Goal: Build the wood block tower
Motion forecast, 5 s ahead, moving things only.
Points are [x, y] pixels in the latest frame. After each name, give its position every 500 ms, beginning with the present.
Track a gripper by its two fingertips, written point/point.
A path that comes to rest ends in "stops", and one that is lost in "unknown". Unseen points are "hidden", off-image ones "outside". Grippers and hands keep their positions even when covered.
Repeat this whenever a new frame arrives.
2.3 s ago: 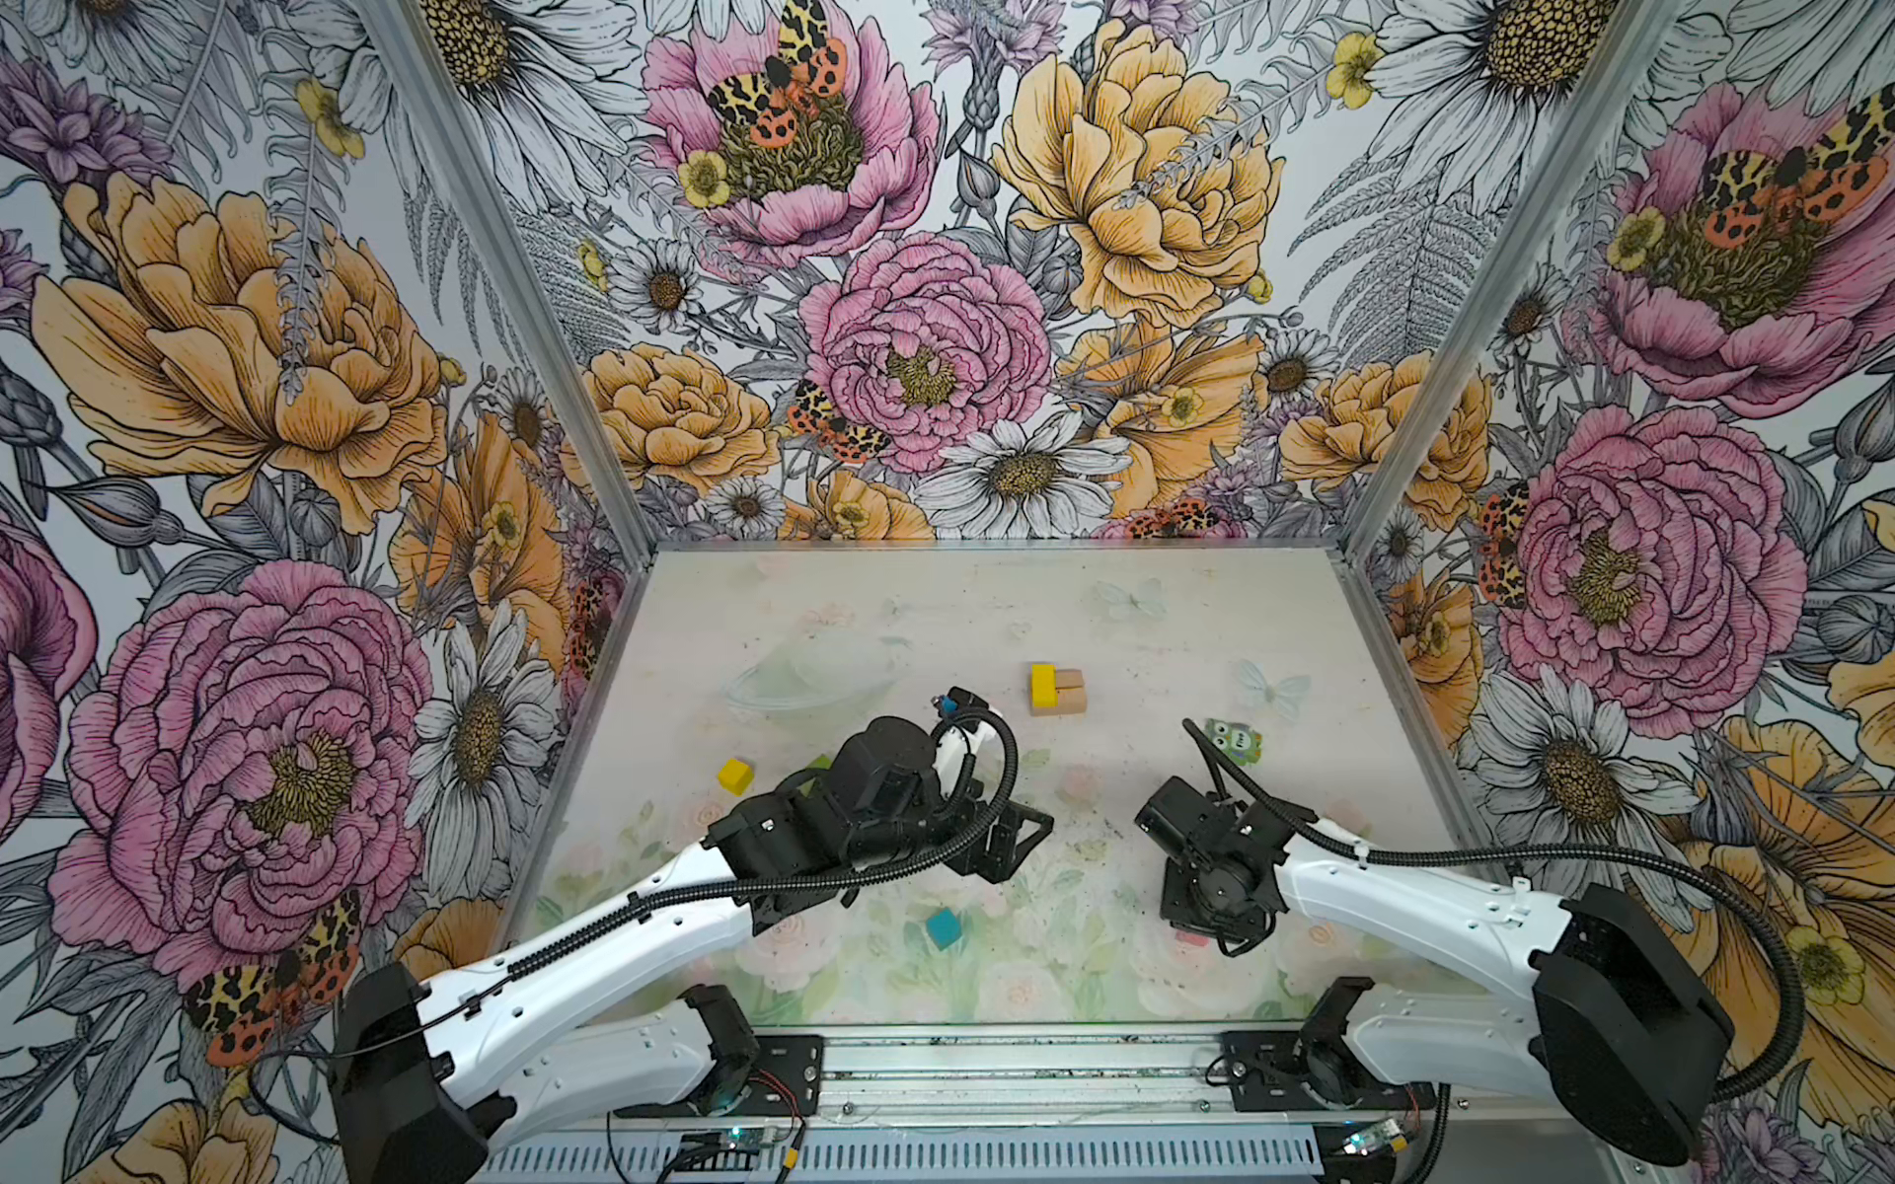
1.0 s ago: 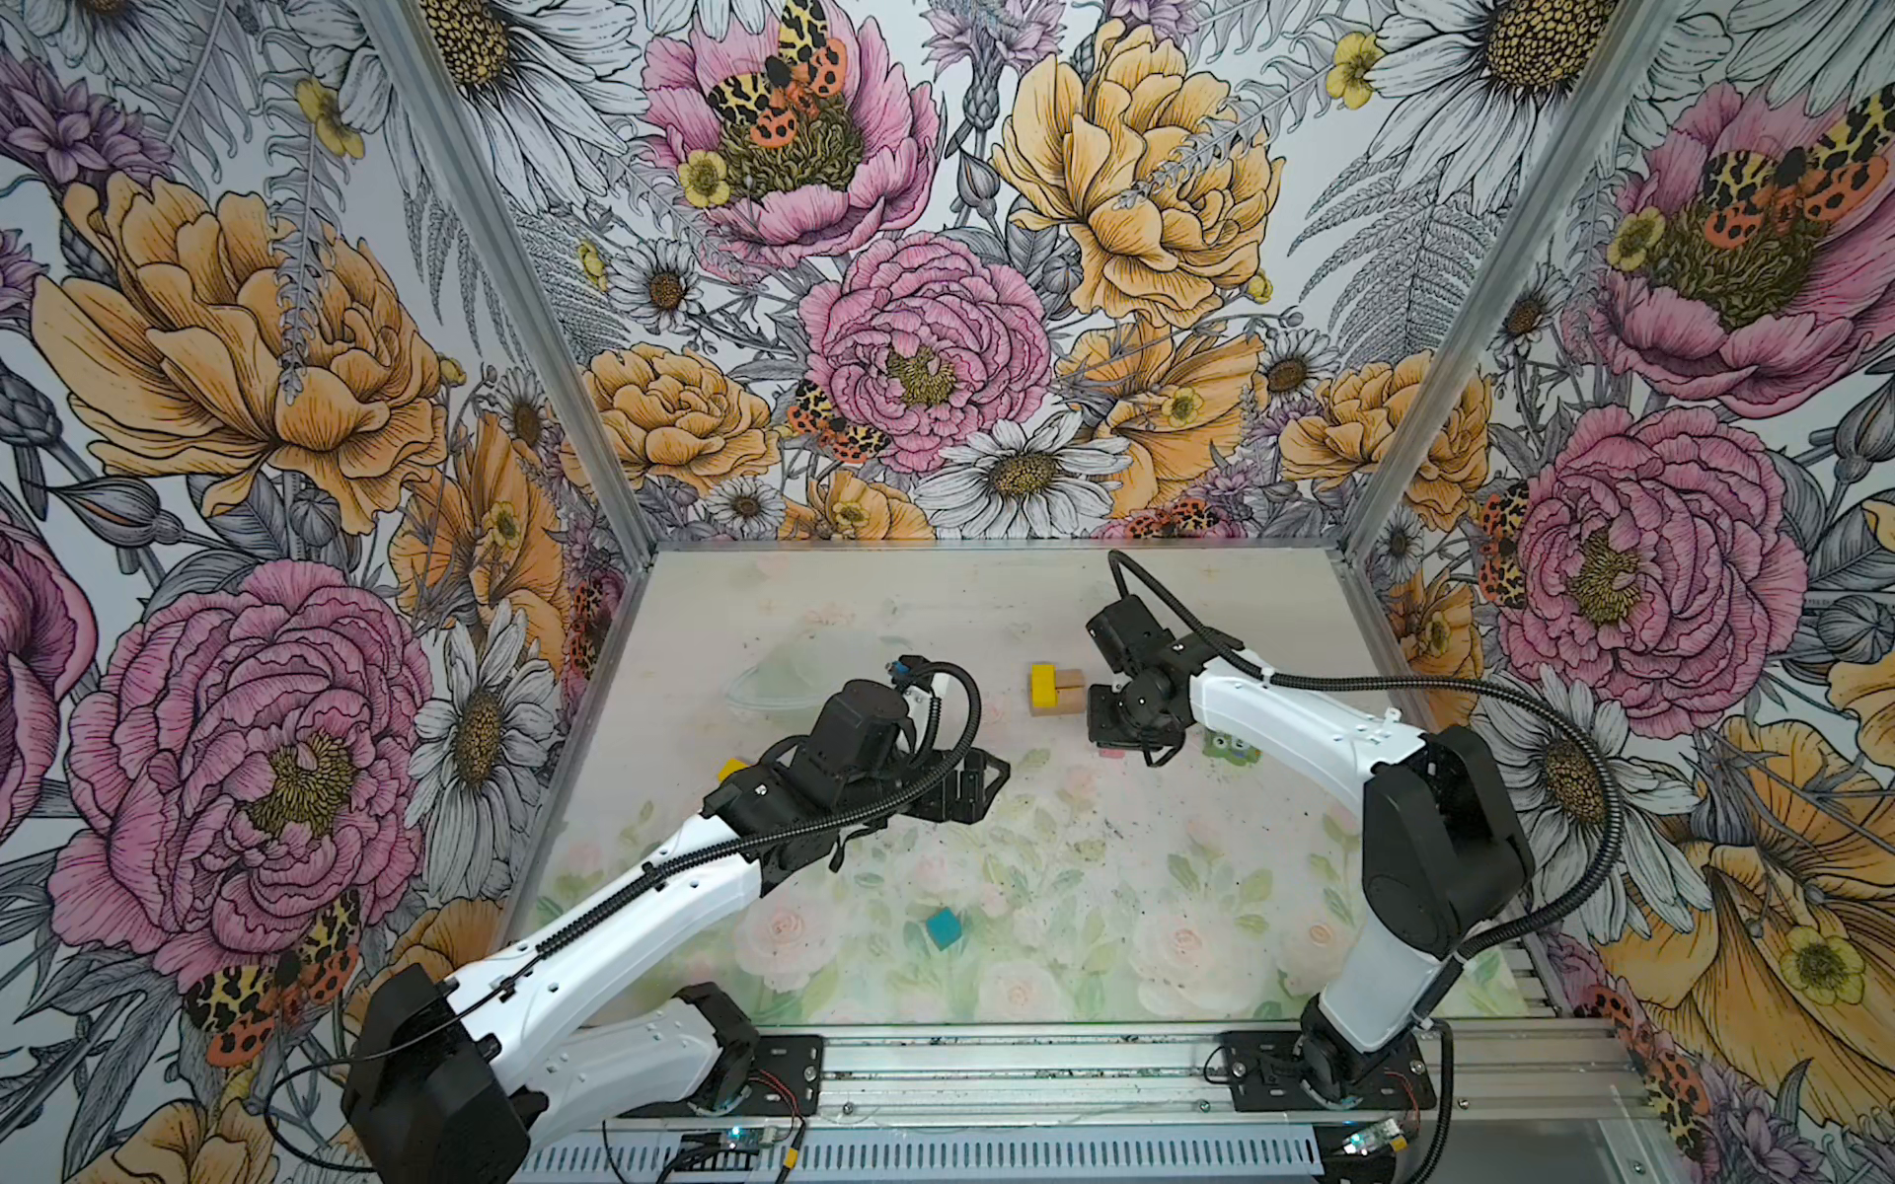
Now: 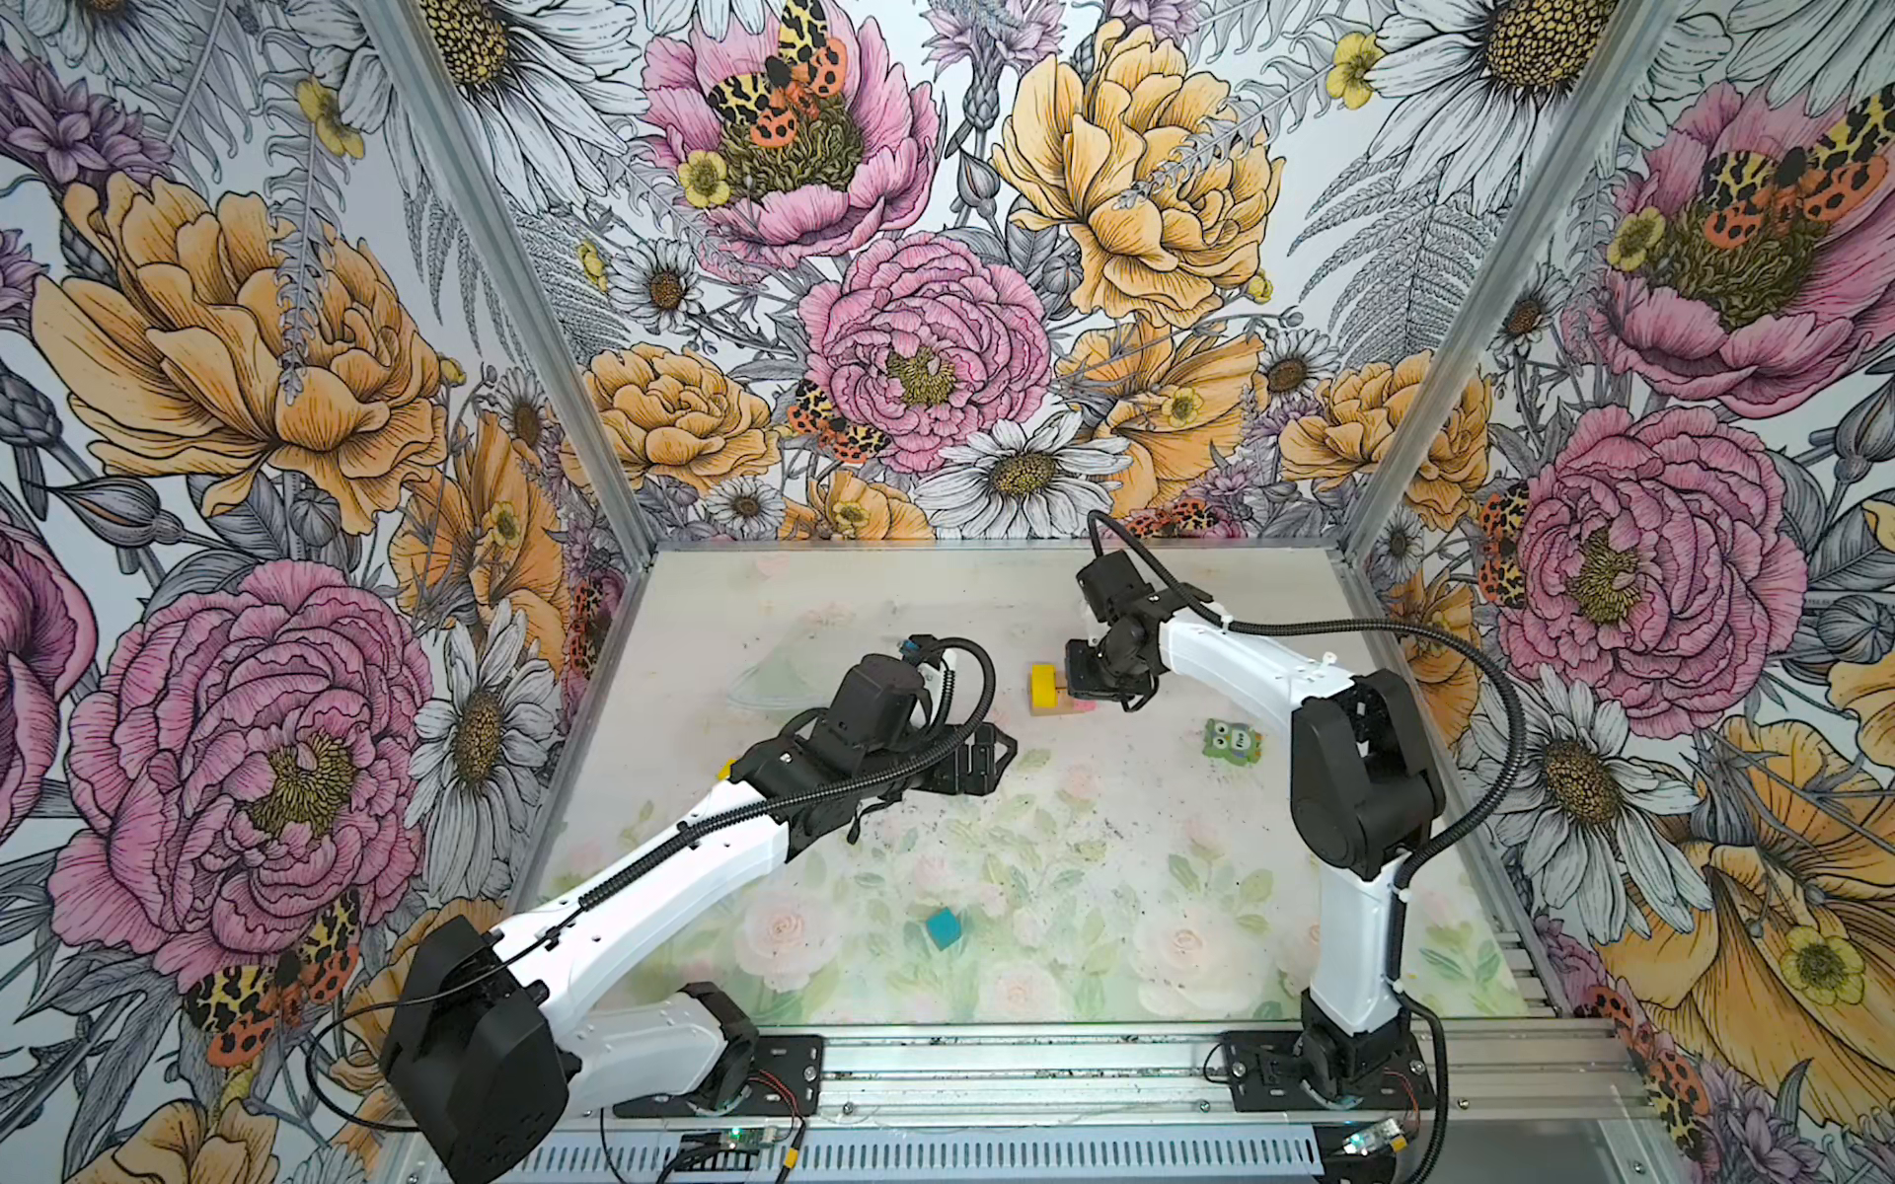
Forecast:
right gripper: [1069, 693]/[1104, 696] [1064, 691]/[1099, 694] [1060, 690]/[1095, 693] [1057, 687]/[1093, 690] [1057, 687]/[1093, 690] [1057, 684]/[1093, 687] [1057, 686]/[1095, 689] [1050, 681]/[1102, 686] [1040, 675]/[1110, 682] stops

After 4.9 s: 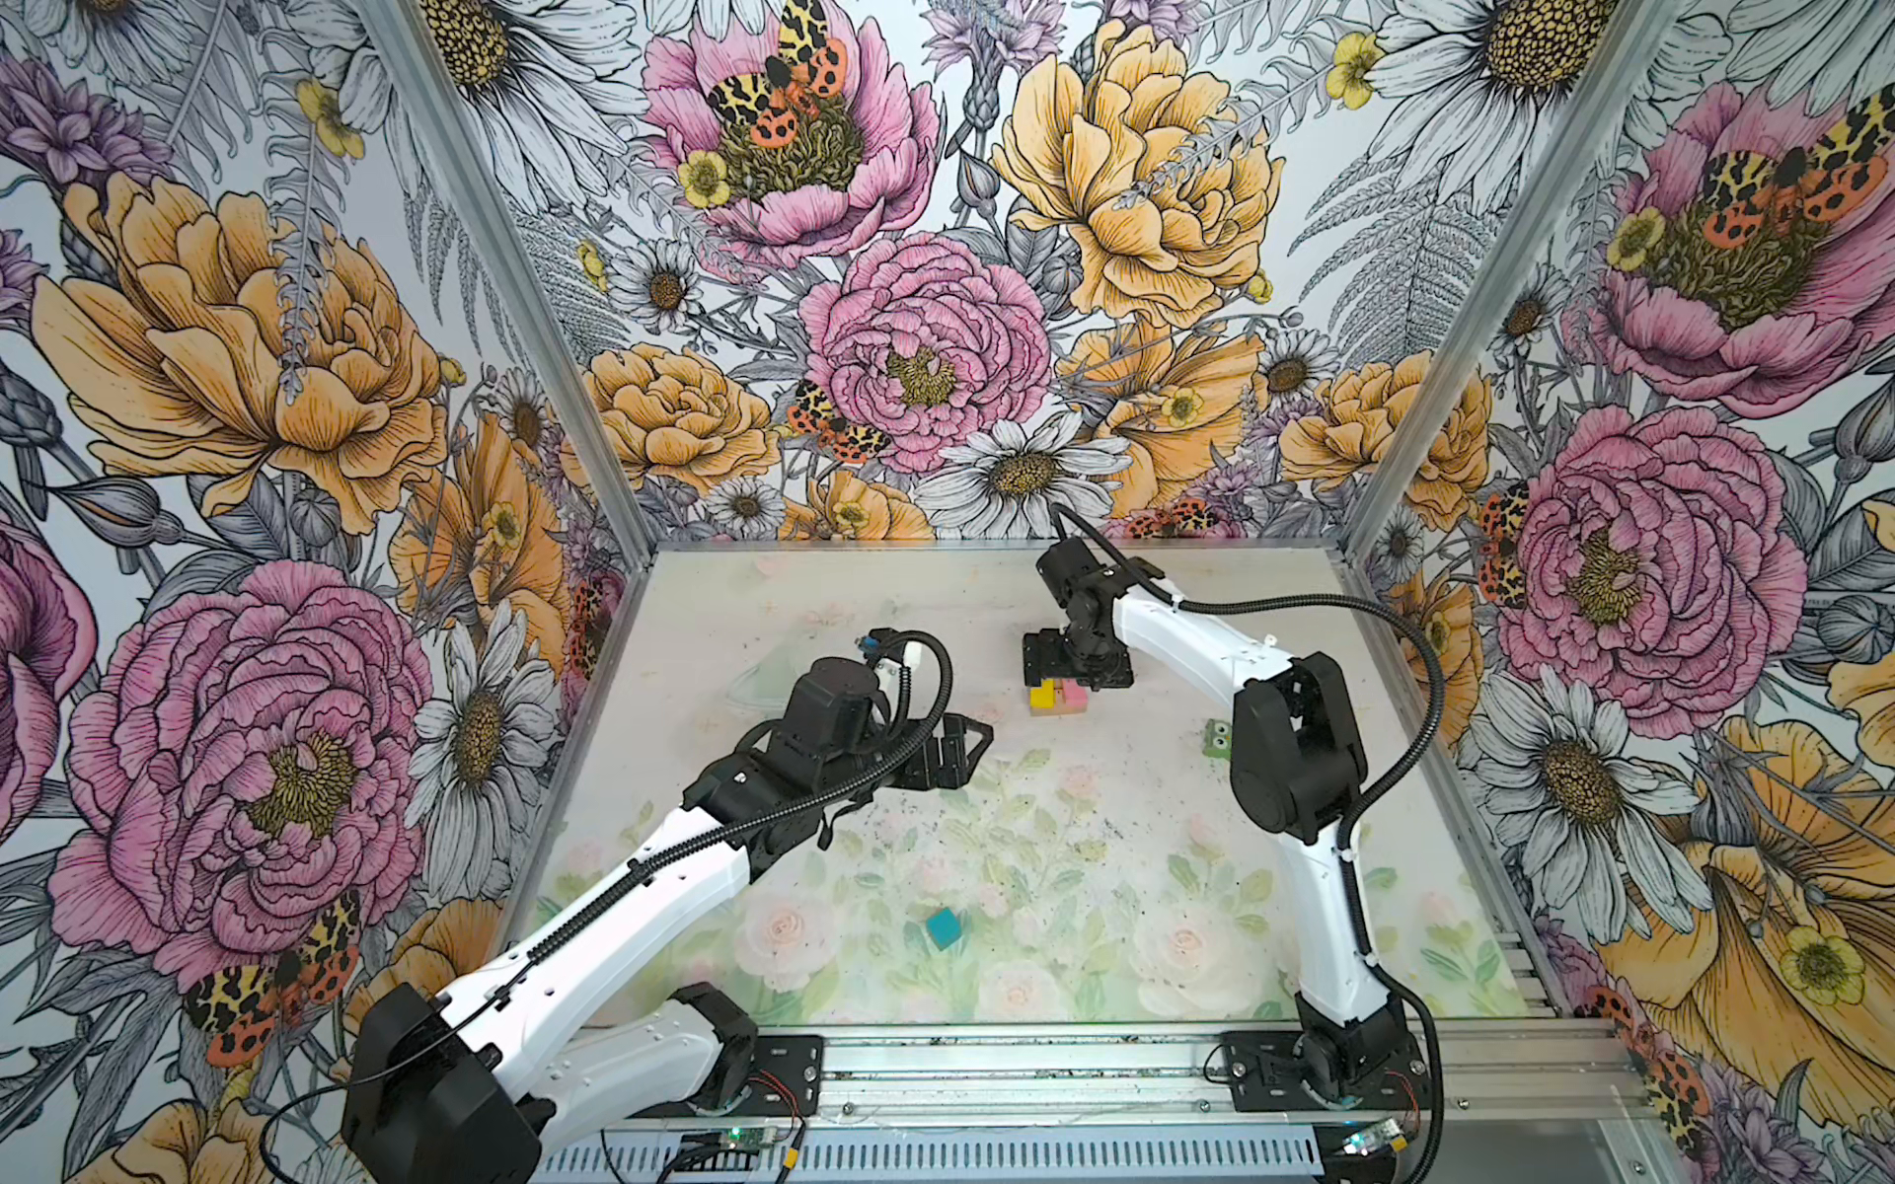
left gripper: [992, 728]/[962, 787] [987, 729]/[957, 787] [983, 730]/[951, 787] [979, 731]/[947, 787] [976, 731]/[945, 787] [995, 741]/[966, 797] [1029, 758]/[1003, 813] [1063, 776]/[1039, 829] [1093, 765]/[1070, 817] [1122, 754]/[1101, 805] [1119, 748]/[1097, 797]
right gripper: [1027, 681]/[1107, 687] [1029, 682]/[1104, 687] [1030, 683]/[1101, 687] [1029, 683]/[1099, 686] [1026, 681]/[1099, 684] [1055, 694]/[1132, 701] [1106, 715]/[1188, 729] [1158, 737]/[1243, 758] [1174, 736]/[1260, 762] [1190, 734]/[1276, 766] [1195, 731]/[1274, 761]

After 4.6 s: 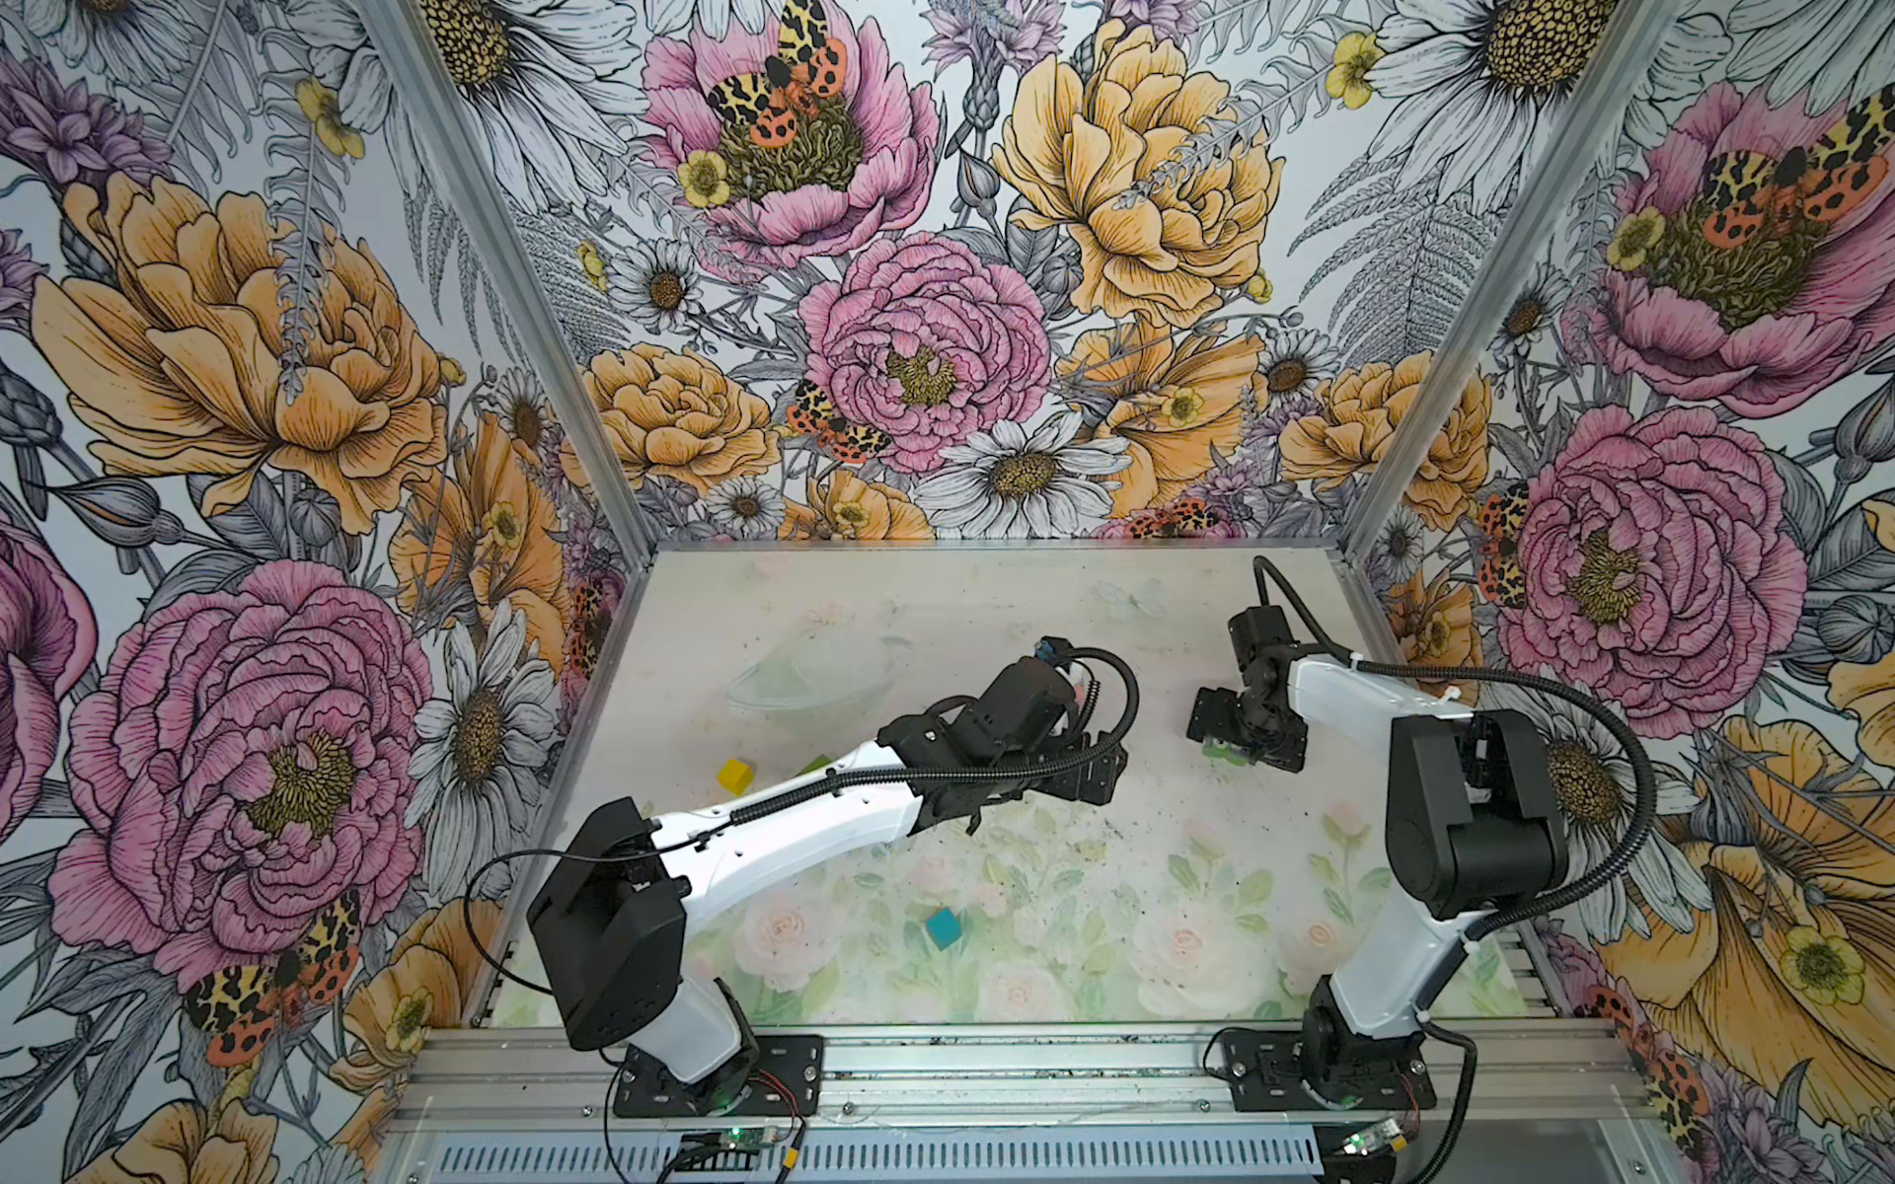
green owl-patterned block: [1232, 740] [1230, 740] [1229, 740] [1221, 732] [1185, 691] [1136, 663] [1086, 664] [1066, 671] stops
left gripper: [1128, 752]/[1107, 802] [1117, 747]/[1094, 796] [1104, 743]/[1081, 790] [1086, 743]/[1062, 791] [1053, 741]/[1027, 794] [1019, 741]/[992, 801] [991, 747]/[966, 810] [974, 745]/[950, 812] stops
right gripper: [1193, 734]/[1279, 767] [1195, 731]/[1272, 760] [1197, 728]/[1267, 755] [1192, 721]/[1260, 747] [1154, 685]/[1222, 705] [1107, 660]/[1173, 676] [1061, 661]/[1123, 672] [1040, 667]/[1102, 674] stops

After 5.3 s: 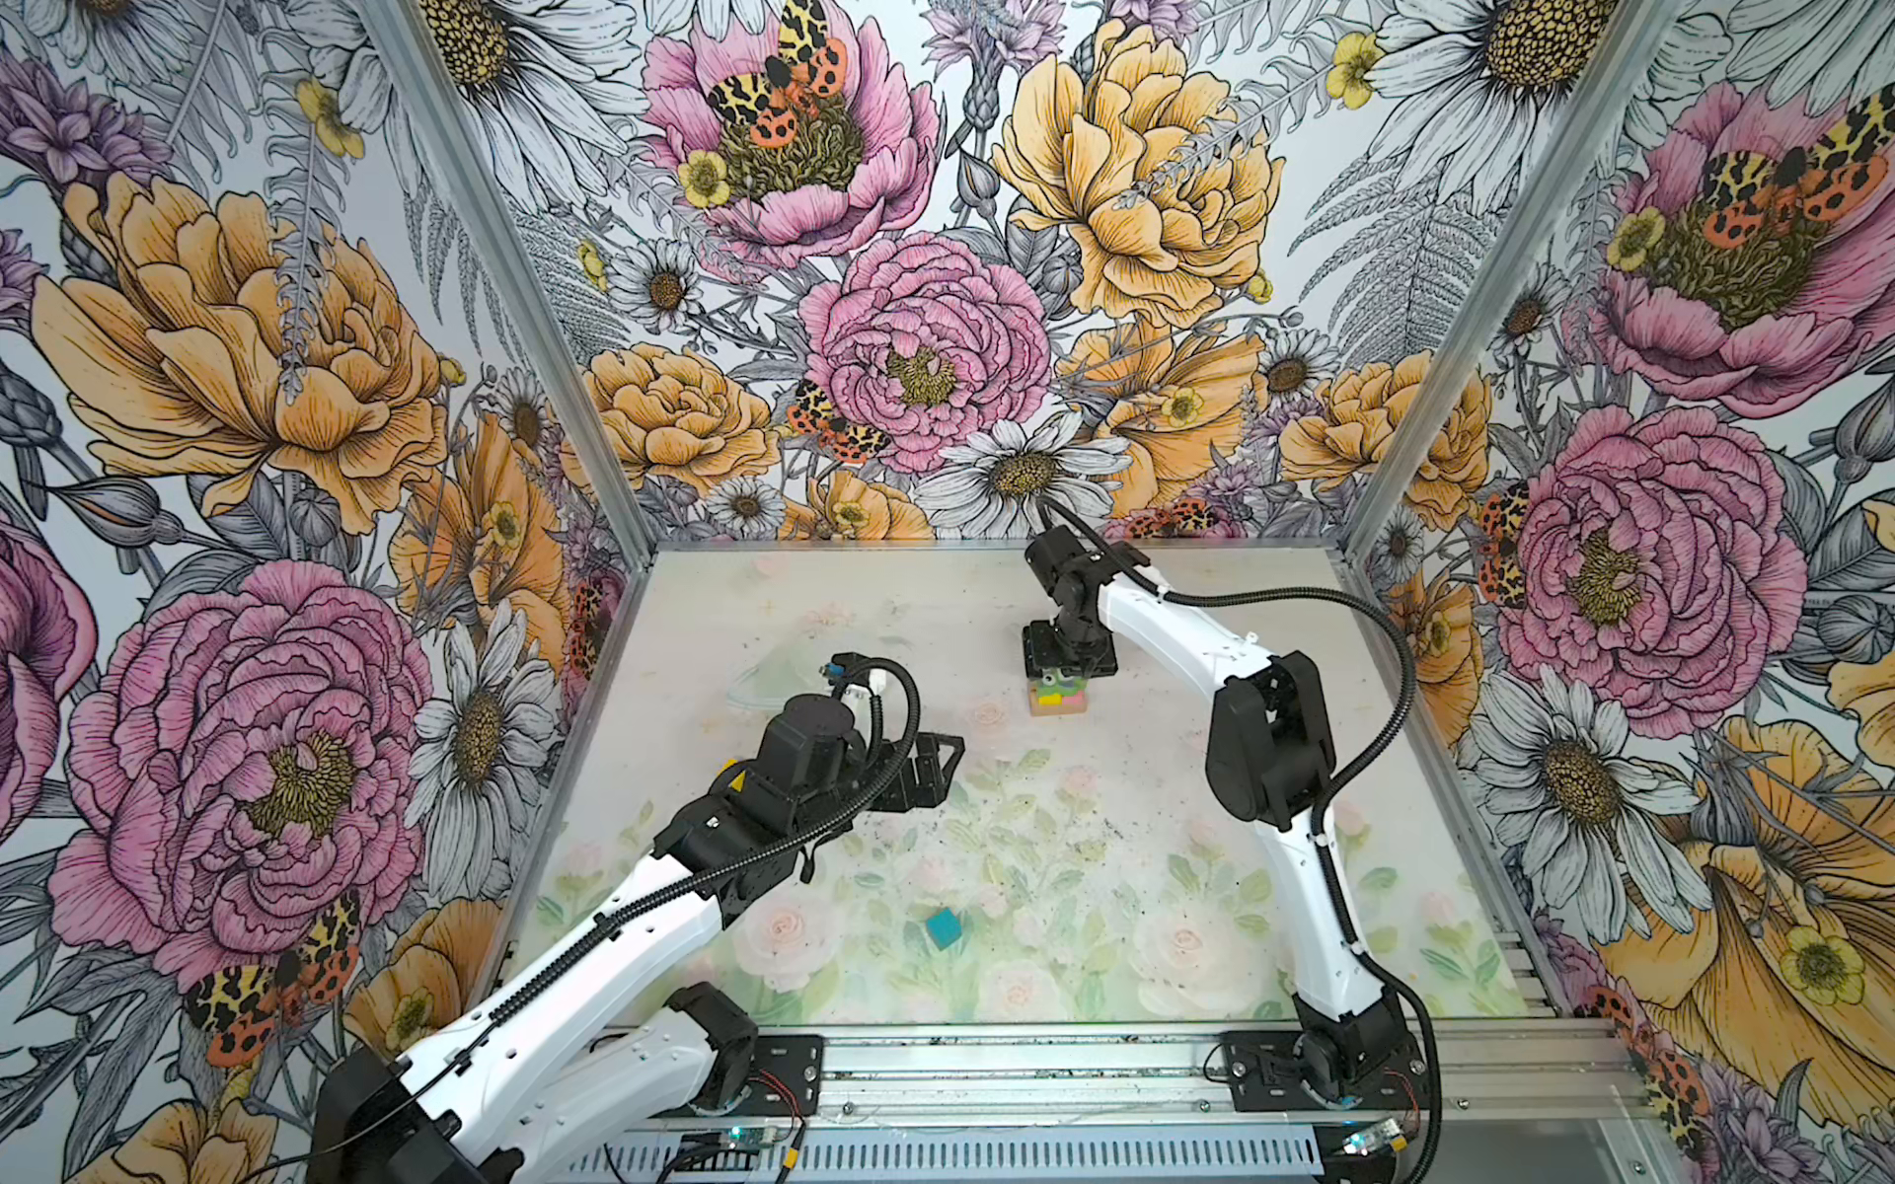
left gripper: [962, 740]/[939, 805] [956, 740]/[933, 805] [894, 752]/[882, 814] [817, 761]/[776, 802] [803, 757]/[760, 801] [789, 754]/[743, 800] [779, 752]/[728, 799] [777, 751]/[727, 799] [776, 749]/[726, 799] [815, 731]/[764, 777] [880, 702]/[829, 739]
right gripper: [1027, 672]/[1093, 675] [1022, 651]/[1104, 654] [1057, 725]/[1107, 719] [1060, 761]/[1087, 767] [1054, 751]/[1080, 761] [1047, 741]/[1074, 756] [1039, 734]/[1066, 752] [1038, 734]/[1065, 752] [1037, 734]/[1063, 752] [1053, 726]/[1079, 745] [1082, 712]/[1105, 734]

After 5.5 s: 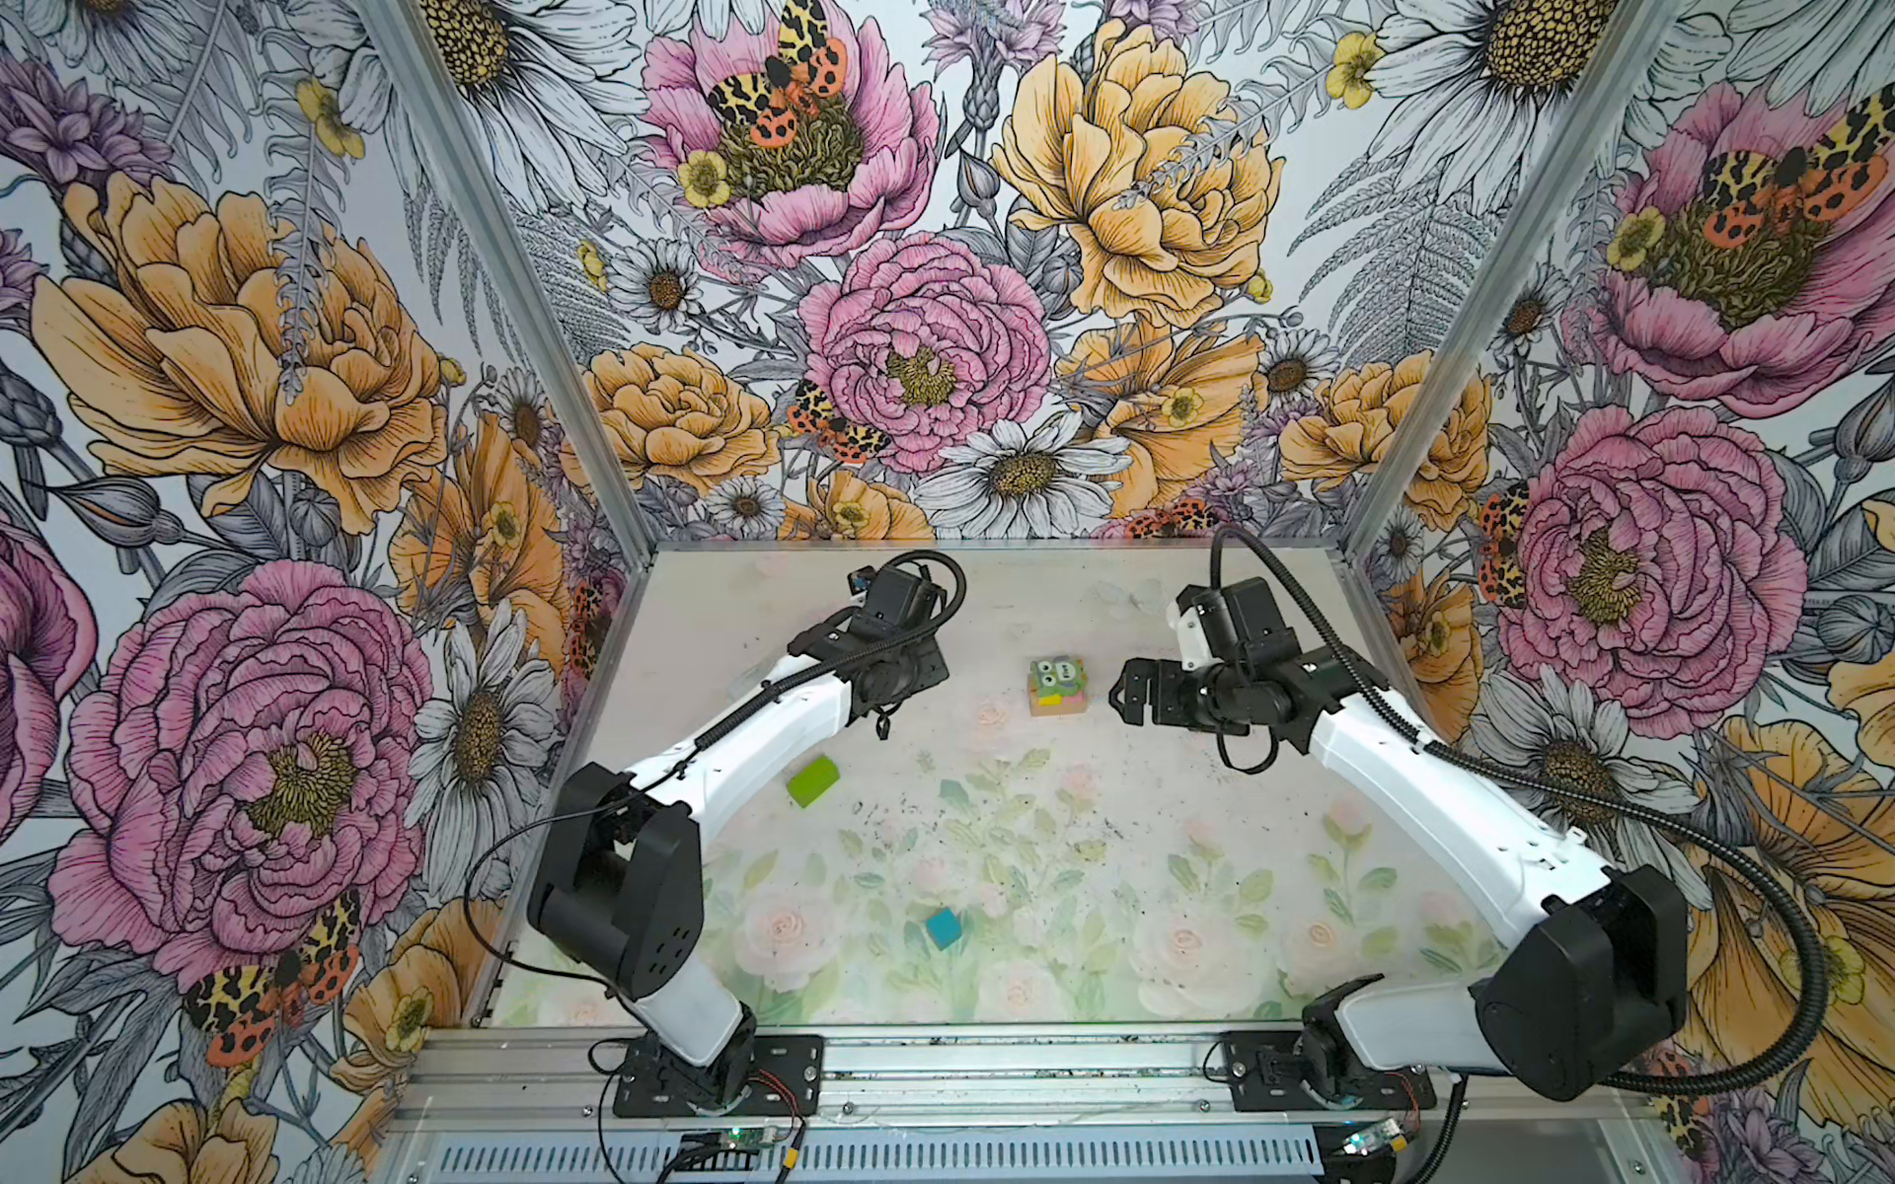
left gripper: [944, 672]/[894, 702] [1015, 654]/[966, 674] [1060, 652]/[1013, 667] [1081, 663]/[1032, 674] [1086, 669]/[1036, 678] [1085, 669]/[1036, 678] [1084, 669]/[1036, 678] [1085, 669]/[1036, 678] [1090, 669]/[1036, 678] [1085, 669]/[1029, 680] [1008, 702]/[954, 721]
right gripper: [1110, 699]/[1131, 722] [1142, 702]/[1161, 729] [1155, 706]/[1173, 733] [1161, 711]/[1179, 736] [1166, 716]/[1184, 740] [1170, 719]/[1187, 745] [1173, 722]/[1190, 749] [1173, 723]/[1190, 749] [1174, 725]/[1192, 749] [1178, 723]/[1196, 749] [1122, 732]/[1142, 761]

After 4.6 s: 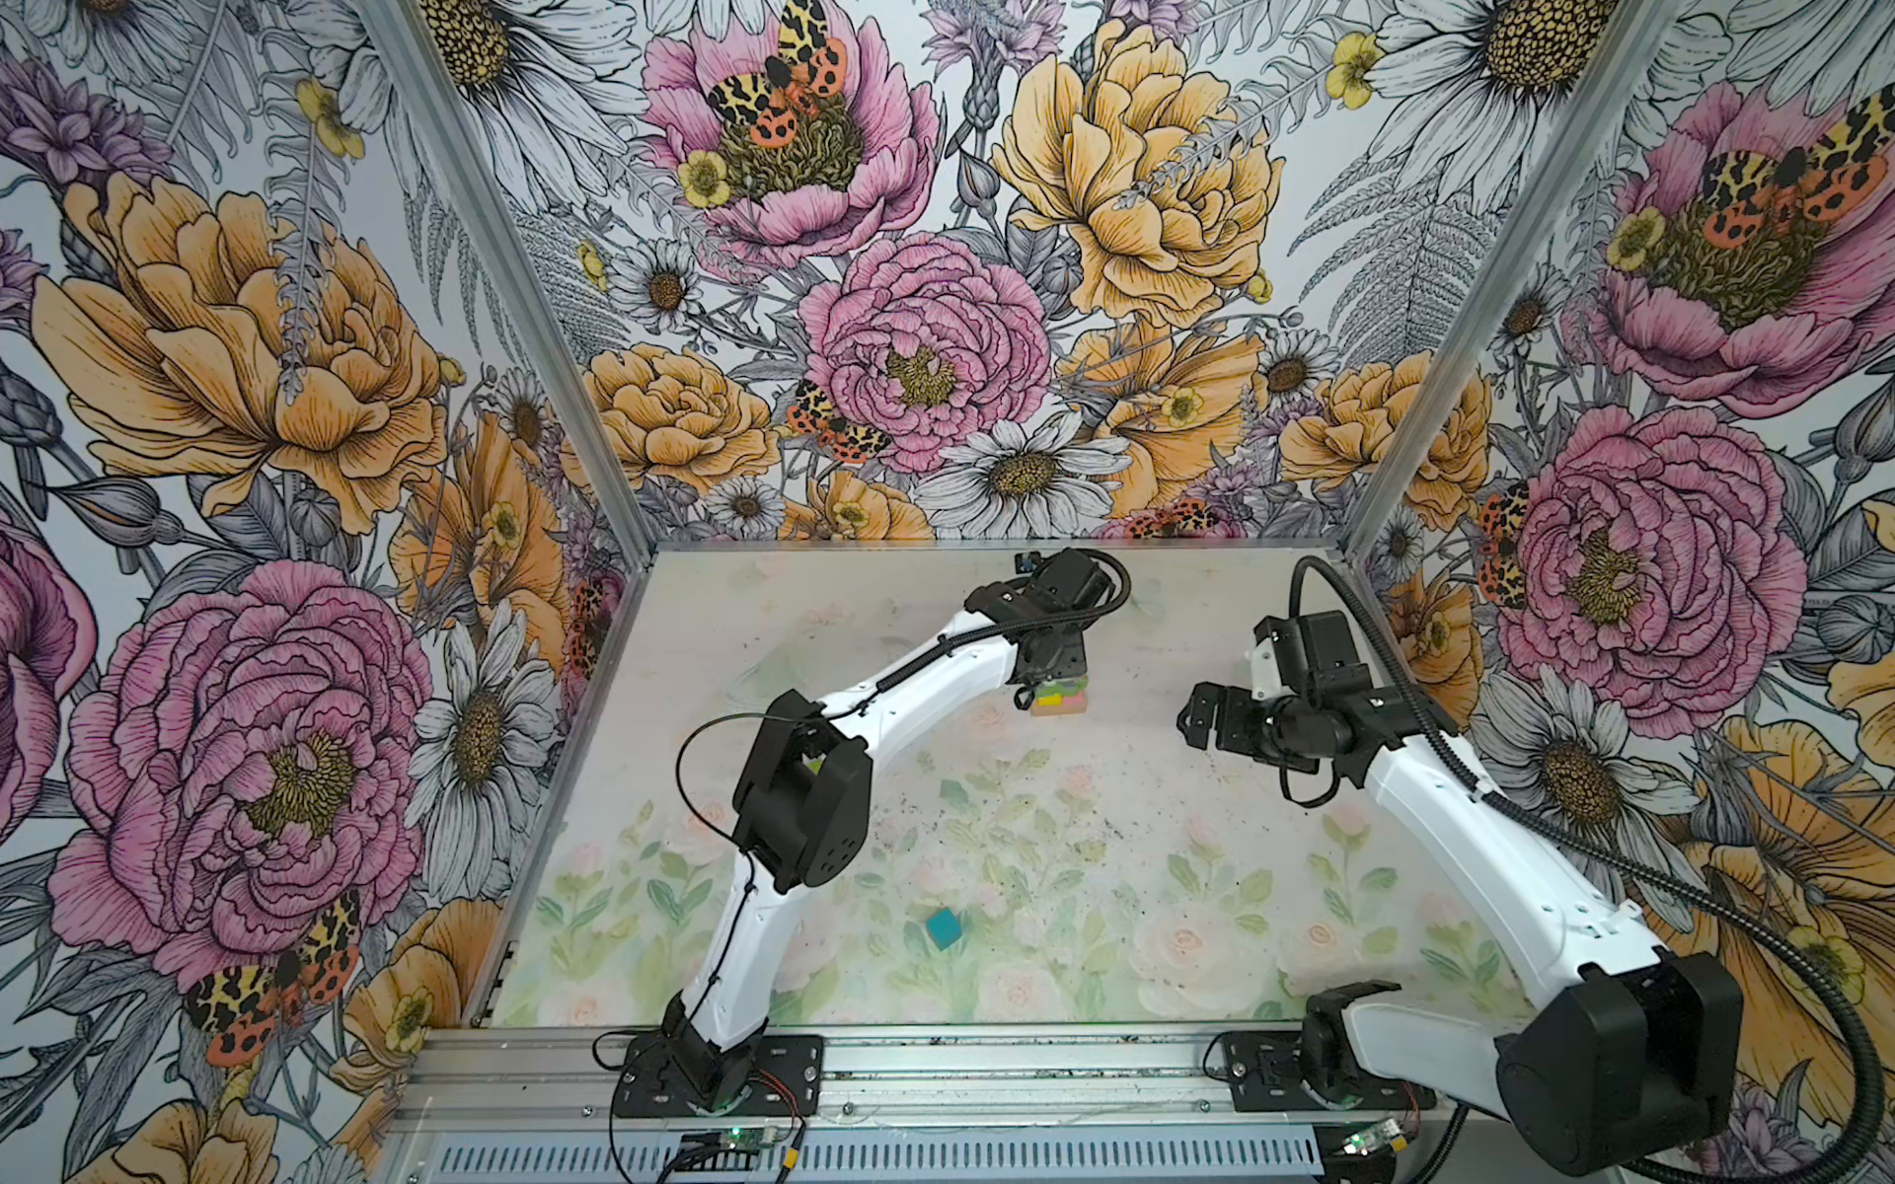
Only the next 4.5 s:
left gripper: [1084, 669]/[1027, 681] [989, 710]/[936, 731] [952, 739]/[915, 774] [916, 768]/[894, 816] [879, 796]/[873, 858] [873, 799]/[868, 864] stops
right gripper: [1179, 722]/[1196, 749] [1107, 734]/[1128, 764] [1050, 788]/[1074, 821] [993, 843]/[1020, 878] [936, 897]/[965, 935] [927, 918]/[956, 956] stops

